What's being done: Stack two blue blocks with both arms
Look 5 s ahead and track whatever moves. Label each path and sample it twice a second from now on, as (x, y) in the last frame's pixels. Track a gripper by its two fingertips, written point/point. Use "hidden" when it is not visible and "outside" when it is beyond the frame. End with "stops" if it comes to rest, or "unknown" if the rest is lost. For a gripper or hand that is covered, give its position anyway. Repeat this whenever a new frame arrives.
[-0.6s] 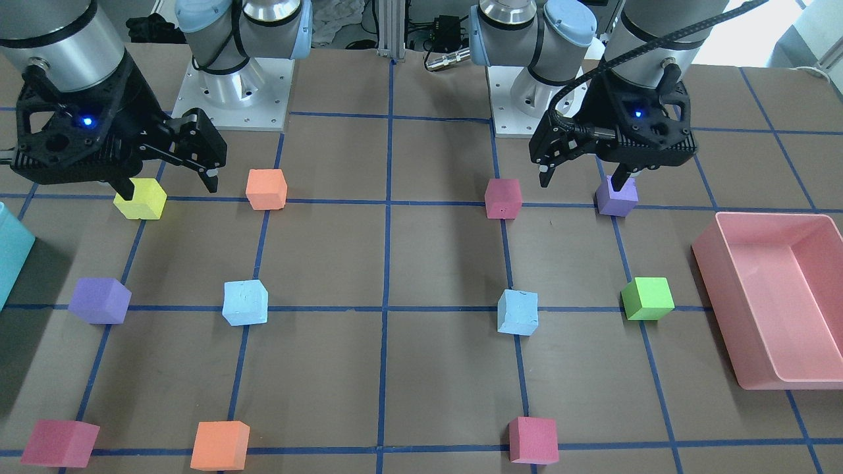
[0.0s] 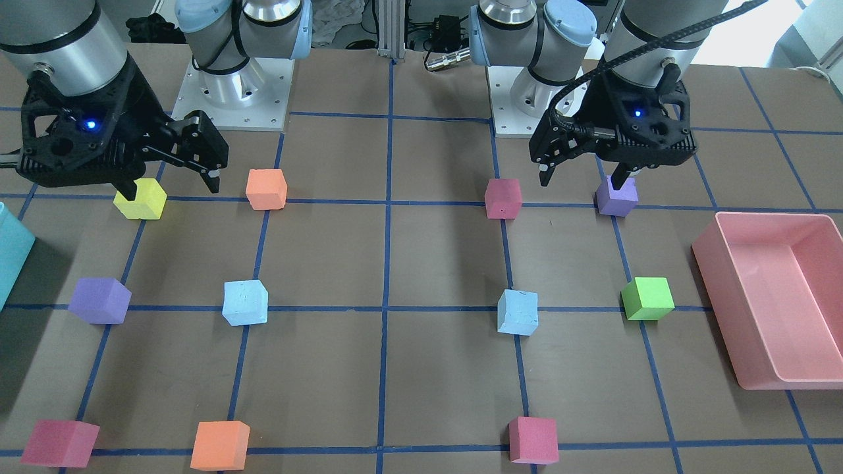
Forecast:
light blue block: (245, 302) (245, 302) (248, 303) (257, 310) (283, 331) (353, 391) (379, 420) stops
robot's left gripper: (610, 187)/(544, 184) (609, 187)/(544, 184) (609, 188)/(544, 185) (608, 190)/(543, 187) (610, 191)/(546, 188) (614, 213)/(555, 211) (603, 249)/(548, 243) (590, 276)/(539, 271) (569, 305)/(520, 301) (540, 316)/(494, 311) (527, 317)/(496, 314)
robot's right gripper: (216, 189)/(139, 195) (242, 234)/(178, 240) (264, 290)/(213, 295) (262, 295)/(227, 299) (292, 314)/(264, 318) (363, 380)/(334, 384) (393, 408)/(364, 414) (402, 403)/(346, 414) (343, 312)/(277, 321) (258, 185)/(186, 191) (248, 194)/(179, 196)

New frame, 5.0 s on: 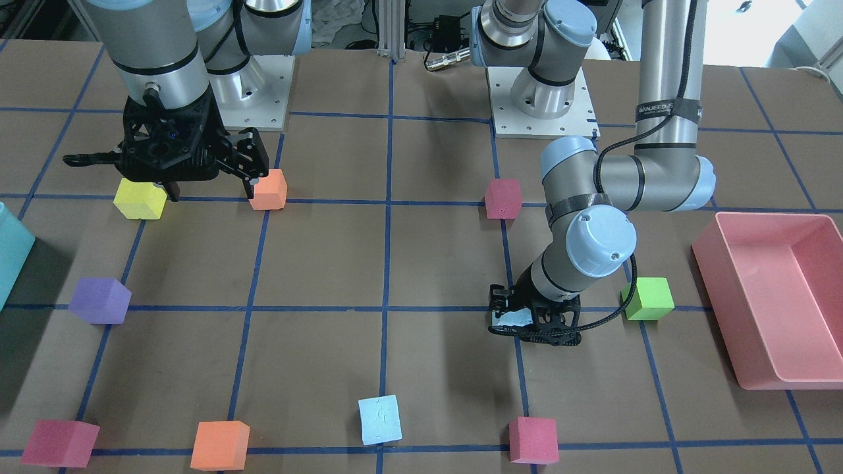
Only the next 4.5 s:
light blue block: (515, 312) (475, 347) (436, 382) (400, 412) (390, 414) (381, 416) stops
robot's left gripper: (527, 317)/(496, 314) (506, 335)/(479, 335) (450, 382)/(418, 386) (414, 410)/(382, 414) (402, 412)/(370, 416) (397, 416)/(366, 420) (398, 418)/(358, 423) (432, 400)/(369, 403) (557, 322)/(487, 314) (585, 170)/(516, 164)
robot's right gripper: (248, 194)/(179, 196) (242, 178)/(167, 180) (243, 186)/(167, 187) stops

